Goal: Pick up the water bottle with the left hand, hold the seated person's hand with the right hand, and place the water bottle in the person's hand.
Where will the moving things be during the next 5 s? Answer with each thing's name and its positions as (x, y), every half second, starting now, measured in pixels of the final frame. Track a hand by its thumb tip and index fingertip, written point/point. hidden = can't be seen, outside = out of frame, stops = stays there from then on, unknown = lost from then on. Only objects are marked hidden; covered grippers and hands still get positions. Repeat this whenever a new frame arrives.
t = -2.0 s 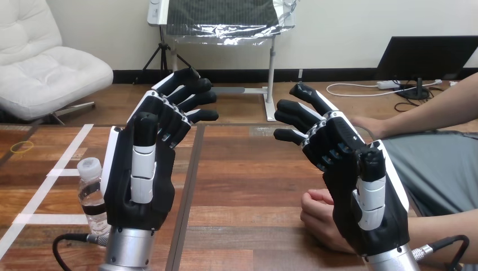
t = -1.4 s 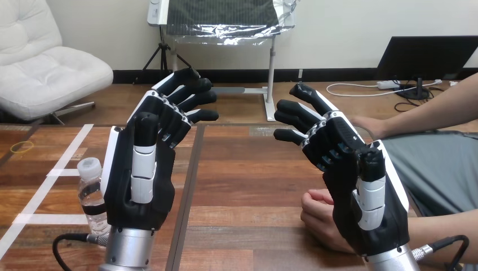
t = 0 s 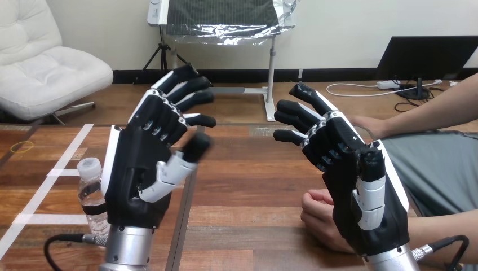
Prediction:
left robot hand: (204, 137)/(193, 68) (220, 144)/(176, 56) (205, 133)/(145, 38) (176, 116)/(101, 22) (151, 104)/(65, 13) (139, 101)/(53, 26) (135, 111)/(50, 50) (136, 119)/(56, 71) (139, 123)/(58, 78) (139, 127)/(53, 82) (139, 135)/(51, 91)

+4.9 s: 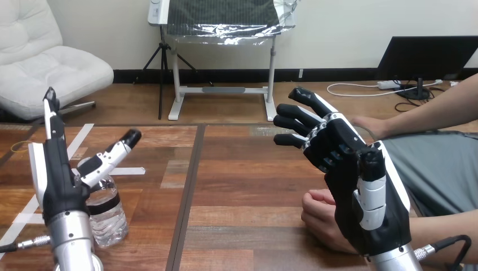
clear water bottle with white cap: (102, 204) (102, 204) (102, 204) (102, 204) (102, 204) (102, 204) (102, 204) (102, 203) (101, 201) (104, 196) (108, 192)
left robot hand: (138, 133)/(51, 89) (140, 147)/(54, 99) (137, 156)/(49, 105) (135, 159)/(46, 105) (136, 161)/(48, 106) (136, 162)/(49, 109) (139, 167)/(56, 117) (142, 173)/(62, 128) (144, 175)/(68, 135) (147, 173)/(74, 135) (150, 170)/(79, 136)

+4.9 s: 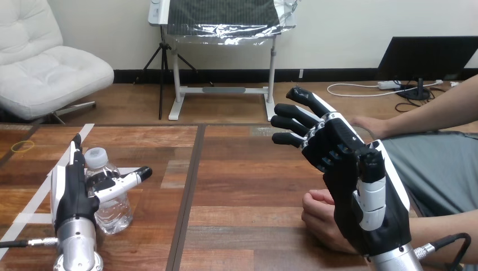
clear water bottle with white cap: (108, 192) (109, 190) (111, 188) (113, 186) (114, 185) (114, 185) (112, 184) (110, 186) (110, 187) (111, 187) (114, 184)
left robot hand: (150, 171)/(78, 135) (152, 169)/(80, 136) (153, 169)/(82, 138) (154, 169)/(87, 139) (155, 169)/(95, 143) (155, 172)/(100, 149) (153, 175)/(105, 156) (147, 173)/(109, 159) (146, 172)/(112, 160) (147, 171)/(114, 160) (150, 168)/(119, 157)

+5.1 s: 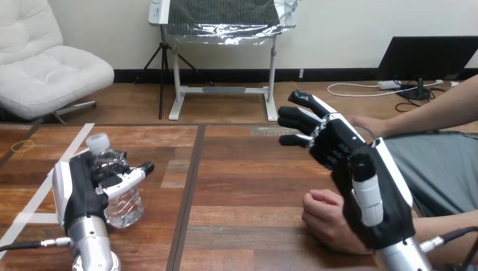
clear water bottle with white cap: (115, 183) (117, 165) (127, 144) (138, 136) (142, 133) (143, 134) (144, 136) stops
left robot hand: (152, 166)/(121, 155) (157, 150)/(128, 135) (169, 131)/(139, 113) (182, 125)/(154, 104) (188, 123)/(160, 102) (189, 124)/(161, 104) (189, 126)/(161, 106) stops
right robot hand: (361, 152)/(291, 96) (354, 141)/(310, 94) (356, 140)/(335, 88) (359, 151)/(353, 95) (364, 170)/(364, 112) (370, 194)/(371, 135) (378, 209)/(373, 147) (386, 221)/(374, 156) (394, 233)/(376, 165) (397, 238)/(376, 169) (398, 244)/(375, 175)

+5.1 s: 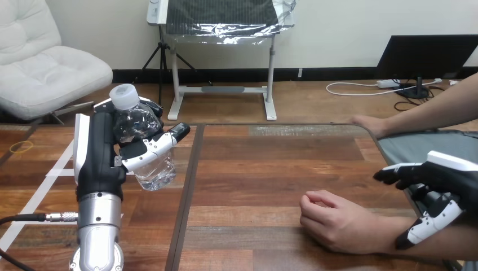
right robot hand: (397, 245)/(374, 177) (393, 251)/(368, 186) (392, 255)/(365, 194) (393, 259)/(366, 200) (393, 261)/(365, 204) (393, 261)/(367, 207) (393, 261)/(370, 211) (393, 262)/(373, 214) (393, 263)/(375, 215) (393, 263)/(376, 215) (393, 263)/(379, 217)

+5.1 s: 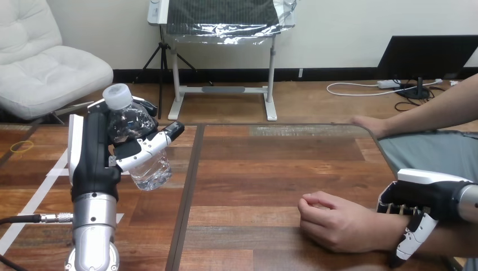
clear water bottle with white cap: (137, 138) (137, 138) (137, 138) (137, 138) (137, 138) (138, 138) (139, 138) (143, 141) (154, 140) (173, 136) (194, 133)
left robot hand: (181, 127)/(155, 109) (181, 127)/(155, 109) (181, 127)/(155, 109) (181, 127)/(155, 109) (181, 127)/(155, 109) (181, 126)/(155, 109) (183, 126)/(156, 109) (185, 128)/(159, 112) (194, 128)/(169, 111) (212, 124)/(189, 108) (233, 122)/(211, 105)
right robot hand: (393, 263)/(379, 217) (383, 258)/(382, 217) (378, 254)/(380, 215) (372, 250)/(378, 213) (368, 240)/(375, 207) (364, 231)/(372, 197) (361, 220)/(370, 183) (361, 212)/(368, 173) (361, 208)/(368, 167) (359, 205)/(366, 164) (354, 200)/(361, 158)
human hand on the left: (303, 196)/(301, 204) (303, 196)/(301, 204) (300, 196)/(297, 204) (297, 196)/(294, 203) (291, 192)/(288, 198) (288, 181)/(280, 188) (285, 167)/(274, 175) (282, 155)/(265, 168) (280, 151)/(257, 169) (278, 149)/(251, 173) (274, 143)/(242, 173)

